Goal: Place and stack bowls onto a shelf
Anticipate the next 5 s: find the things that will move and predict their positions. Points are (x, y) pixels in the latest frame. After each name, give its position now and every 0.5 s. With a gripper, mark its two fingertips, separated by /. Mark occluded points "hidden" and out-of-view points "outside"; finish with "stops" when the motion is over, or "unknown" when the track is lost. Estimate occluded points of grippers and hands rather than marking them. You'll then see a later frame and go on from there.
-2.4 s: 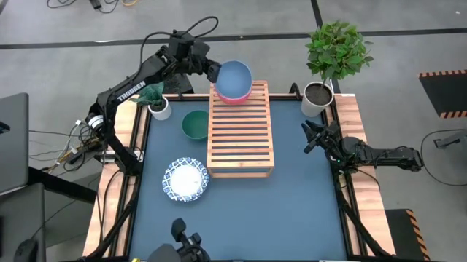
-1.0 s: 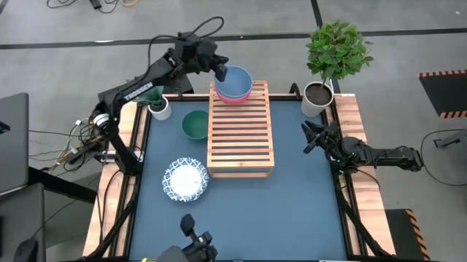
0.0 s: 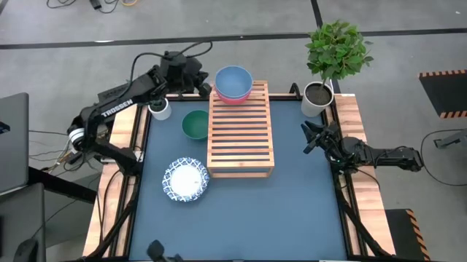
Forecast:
green bowl: (197, 124) (197, 124) (197, 124) (197, 124) (197, 124) (196, 124) (196, 113) (196, 86) (200, 54) (218, 57) (227, 71)
robot's left gripper: (208, 73)/(208, 74) (186, 91)/(191, 96) (184, 104)/(190, 109) (186, 109)/(192, 114) (185, 111)/(190, 116) (187, 116)/(187, 116) (188, 108)/(188, 108) (180, 74)/(180, 74) (185, 39)/(185, 39) (205, 48)/(205, 48) (215, 60)/(215, 60)

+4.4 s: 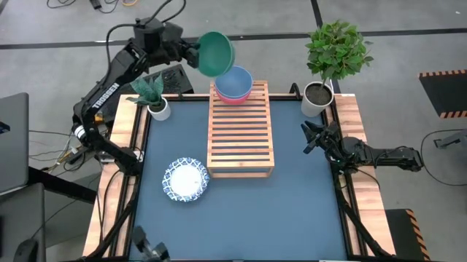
green bowl: (216, 54) (227, 71) (227, 72) (227, 74) (232, 76) (233, 77) stops
robot's left gripper: (200, 45)/(200, 45) (215, 60)/(215, 60) (214, 61)/(214, 61) (215, 62)/(215, 62) (217, 60)/(218, 61) (220, 53)/(224, 57) (232, 67)/(232, 67) (234, 49)/(234, 49) (240, 56)/(240, 56) (216, 74)/(216, 76) (182, 126)/(186, 134)

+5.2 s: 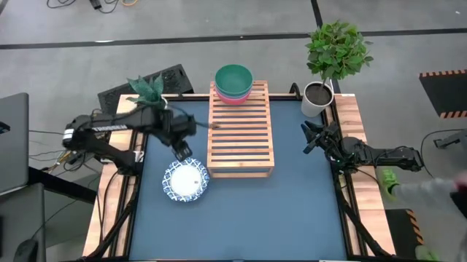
blue-patterned white plate: (185, 179) (185, 179) (185, 179) (185, 179) (185, 179) (185, 180) (181, 180) (177, 168) (195, 135) (221, 126) (234, 137)
robot's left gripper: (179, 140)/(184, 147) (166, 160)/(173, 165) (165, 167)/(172, 172) (168, 171)/(174, 175) (169, 171)/(169, 172) (169, 174)/(169, 174) (167, 170)/(167, 170) (158, 157)/(158, 157) (168, 121)/(168, 121) (205, 111)/(205, 111) (219, 129)/(219, 129)

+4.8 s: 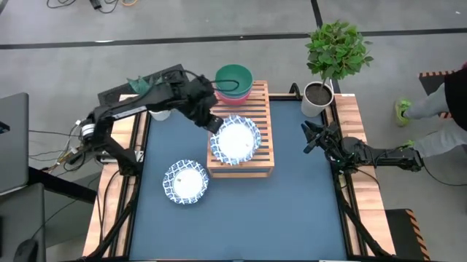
blue-patterned white plate: (235, 140) (233, 134) stops
robot's left gripper: (218, 127)/(218, 127) (216, 121)/(216, 121) (216, 117)/(217, 119) (190, 119)/(194, 125) (174, 140)/(180, 146) (167, 162)/(173, 166) (169, 170)/(175, 174) (167, 172)/(174, 177) (167, 174)/(173, 179) (170, 175)/(171, 176) (170, 176)/(170, 176)

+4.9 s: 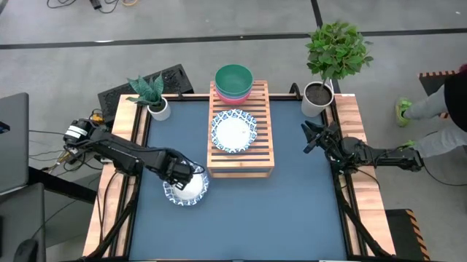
blue-patterned white plate: (186, 183) (187, 184) (180, 183) (191, 149) (205, 123) (225, 122) (231, 118) (231, 119) (232, 121) (232, 124) (233, 130)
robot's left gripper: (170, 176)/(170, 176) (172, 173)/(172, 173) (168, 166)/(168, 166) (175, 141)/(175, 141) (186, 108)/(186, 108) (211, 111)/(211, 111) (215, 106)/(215, 106) (214, 110)/(214, 110) (217, 112)/(217, 112) (217, 110)/(218, 111) (210, 120)/(214, 123)

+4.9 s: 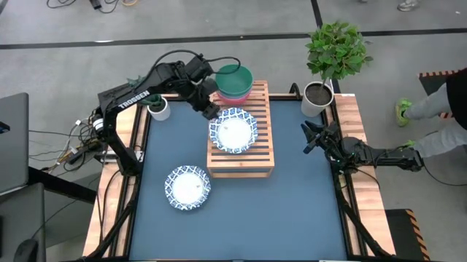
robot's left gripper: (216, 114)/(219, 117) (190, 139)/(193, 145) (191, 164)/(193, 171) (179, 167)/(182, 173) (165, 173)/(171, 176) (169, 175)/(174, 178) (170, 179)/(176, 181) (169, 178)/(174, 180) (169, 178)/(175, 181) stops

